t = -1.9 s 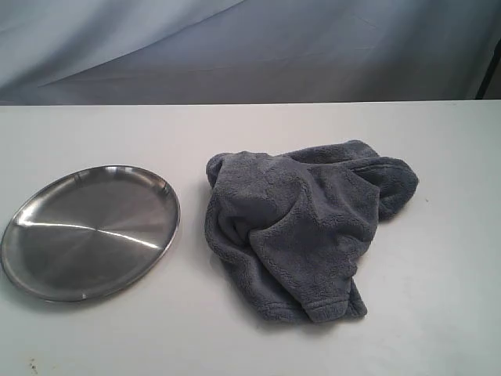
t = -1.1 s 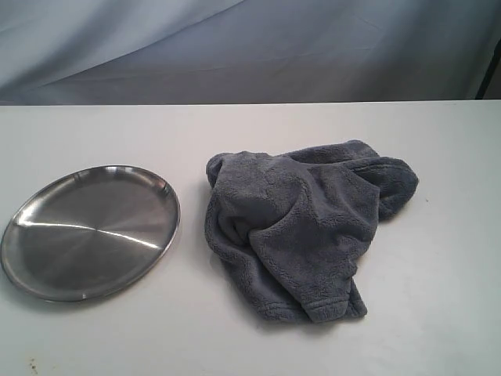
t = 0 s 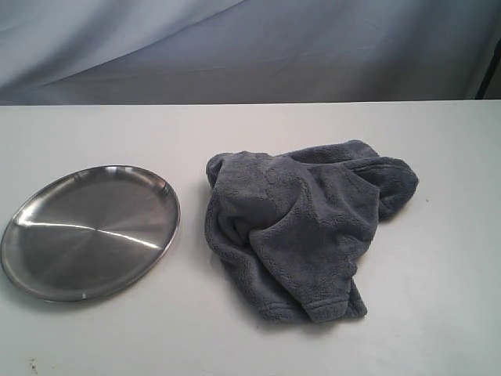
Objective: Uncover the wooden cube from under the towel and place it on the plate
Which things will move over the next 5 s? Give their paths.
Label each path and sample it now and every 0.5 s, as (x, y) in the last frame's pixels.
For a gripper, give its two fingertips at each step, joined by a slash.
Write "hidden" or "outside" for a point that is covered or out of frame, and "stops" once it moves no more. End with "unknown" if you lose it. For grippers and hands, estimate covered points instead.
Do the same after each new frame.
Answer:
robot's right gripper: outside outside outside outside (311, 171)/(311, 171) (307, 164)/(307, 164) (289, 184)/(289, 184) (256, 147)/(256, 147) (347, 142)/(347, 142) (283, 213)/(283, 213) (259, 108)/(259, 108)

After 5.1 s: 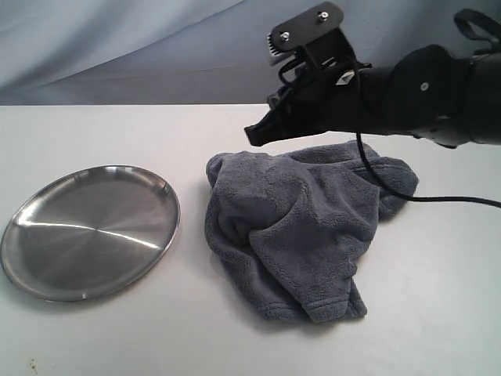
grey towel: (301, 226) (301, 226) (301, 226) (301, 226) (301, 226) (301, 226) (301, 226) (302, 222) (303, 212) (305, 203) (300, 193)
robot's right gripper: (275, 105)/(275, 105) (316, 172)/(316, 172) (266, 170)/(266, 170) (309, 124)/(309, 124) (335, 143)/(335, 143) (307, 164)/(356, 127) (292, 197)/(339, 159) (271, 238)/(310, 194) (288, 215)/(290, 214) (284, 153)/(286, 152) (275, 121)/(277, 120)

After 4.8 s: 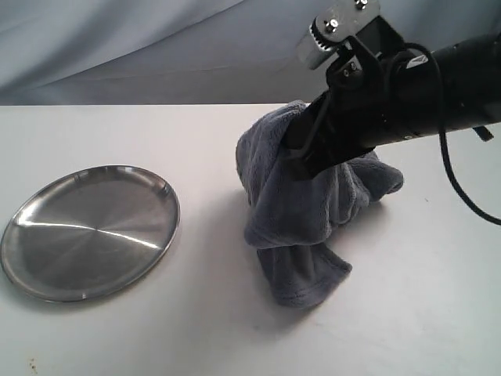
grey towel: (305, 197) (293, 186) (284, 165) (302, 150) (333, 153) (343, 143) (348, 131) (328, 127) (301, 183) (298, 195) (297, 192)
wooden cube: hidden hidden hidden (227, 248) (196, 265) stops
robot's right gripper: (281, 134)/(283, 132) (276, 105)/(278, 103) (299, 30)/(301, 28) outside outside outside outside outside (294, 95)/(298, 92) (254, 208)/(296, 168) (230, 151)/(278, 103)

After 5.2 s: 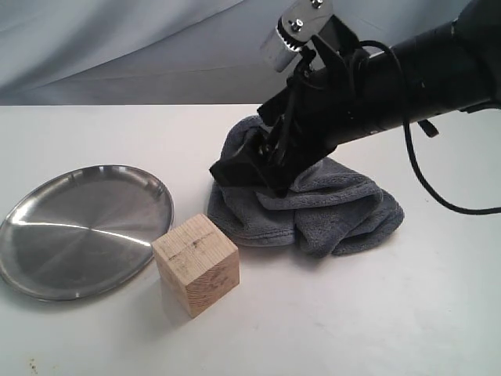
wooden cube: (196, 265) (196, 265) (196, 265) (196, 265) (196, 265) (196, 265) (196, 265) (196, 265) (194, 266) (186, 273) (186, 276)
robot's right gripper: (219, 174)/(261, 119) (206, 212)/(206, 210) (172, 188)/(173, 188) (189, 217)/(189, 217) (189, 209)/(189, 209) (187, 217)/(192, 211) (175, 232)/(207, 203) (167, 252)/(221, 196) (166, 260)/(222, 211) (141, 281)/(197, 225) (141, 283)/(202, 234)

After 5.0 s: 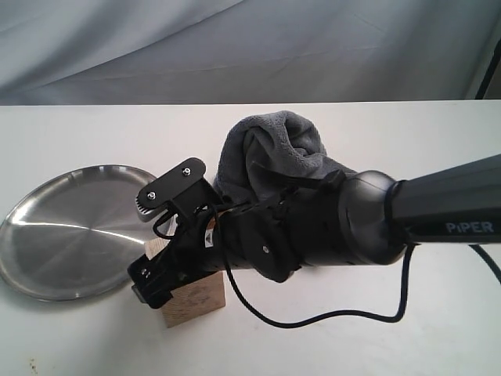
wooden cube: (186, 276) (186, 277) (199, 284) (165, 248) (115, 200) (95, 187) (94, 200) stops
robot's right gripper: (141, 283)/(202, 234) (142, 281)/(200, 236) (152, 280)/(200, 231) (122, 236)/(172, 185) (70, 181)/(123, 133) (51, 194)/(98, 152) (48, 198)/(94, 159) (46, 197)/(93, 158) (37, 195)/(94, 148) (49, 153)/(90, 112) (164, 68)/(164, 68)

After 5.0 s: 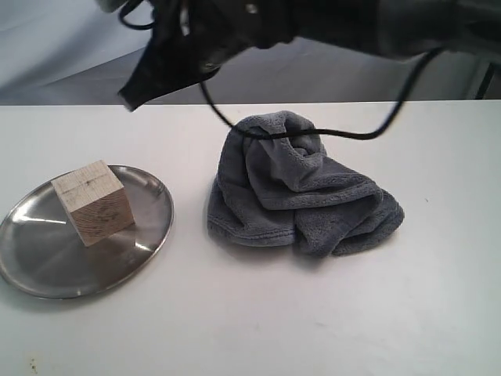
robot's right gripper: (164, 68)/(164, 68) (373, 53)/(373, 53) (490, 170)/(490, 170) (495, 185)/(495, 185) outside outside outside outside outside stops

